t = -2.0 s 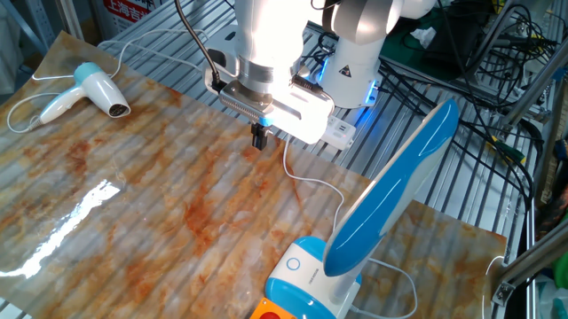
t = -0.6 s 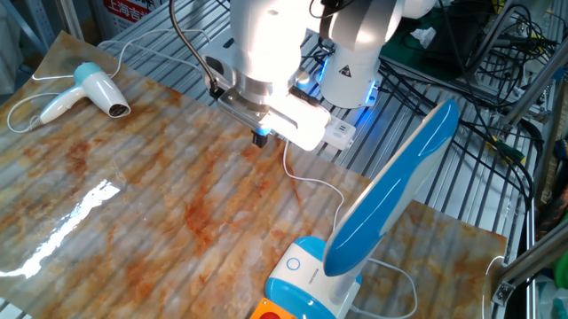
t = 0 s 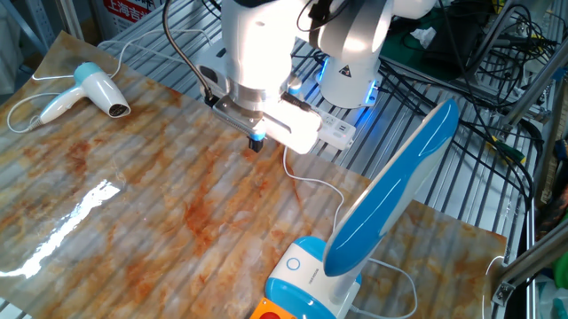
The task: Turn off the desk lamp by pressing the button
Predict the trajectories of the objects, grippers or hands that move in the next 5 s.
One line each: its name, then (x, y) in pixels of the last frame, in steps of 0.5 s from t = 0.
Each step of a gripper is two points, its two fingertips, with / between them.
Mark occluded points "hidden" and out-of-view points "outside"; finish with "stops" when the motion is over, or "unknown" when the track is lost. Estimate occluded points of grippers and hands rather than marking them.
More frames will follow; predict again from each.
gripper: (255, 148)/(255, 148) (256, 156)/(256, 156) (257, 166)/(257, 166) (257, 170)/(257, 170) (268, 174)/(268, 174) (271, 174)/(271, 174) (272, 174)/(272, 174) (272, 174)/(272, 174) (273, 174)/(273, 174) (274, 175)/(274, 175) (274, 181)/(274, 181)

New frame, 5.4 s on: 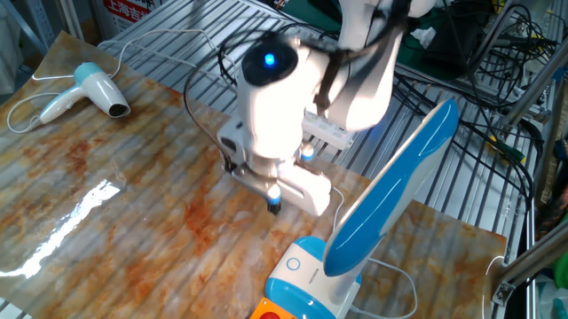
gripper: (273, 211)/(273, 211) (278, 220)/(278, 220) (278, 219)/(278, 219) (279, 222)/(279, 222) (279, 233)/(279, 233) (286, 255)/(286, 255) (287, 256)/(287, 256) (289, 257)/(289, 257) (290, 259)/(290, 259) stops

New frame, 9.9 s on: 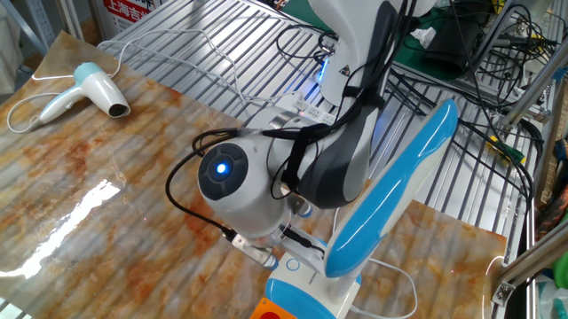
gripper: (293, 251)/(293, 251) (291, 248)/(291, 248) (270, 226)/(270, 226) (249, 217)/(249, 217) (235, 211)/(235, 211) (232, 208)/(232, 208) (229, 209)/(229, 209) (228, 200)/(228, 200) (226, 183)/(226, 183) (226, 174)/(226, 174) (225, 156)/(225, 156)

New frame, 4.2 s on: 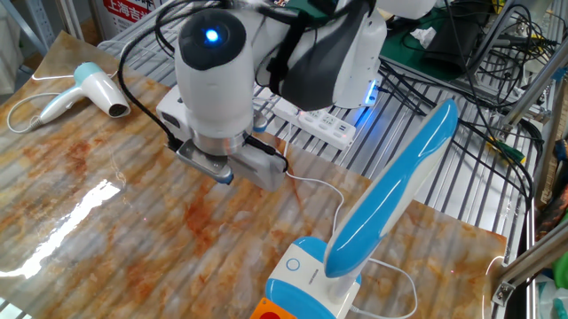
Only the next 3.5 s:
gripper: (226, 181)/(226, 181) (226, 173)/(226, 173) (225, 156)/(225, 156) (226, 147)/(226, 147) (228, 128)/(228, 128) (227, 115)/(227, 115) (226, 122)/(226, 122) (227, 125)/(227, 125)

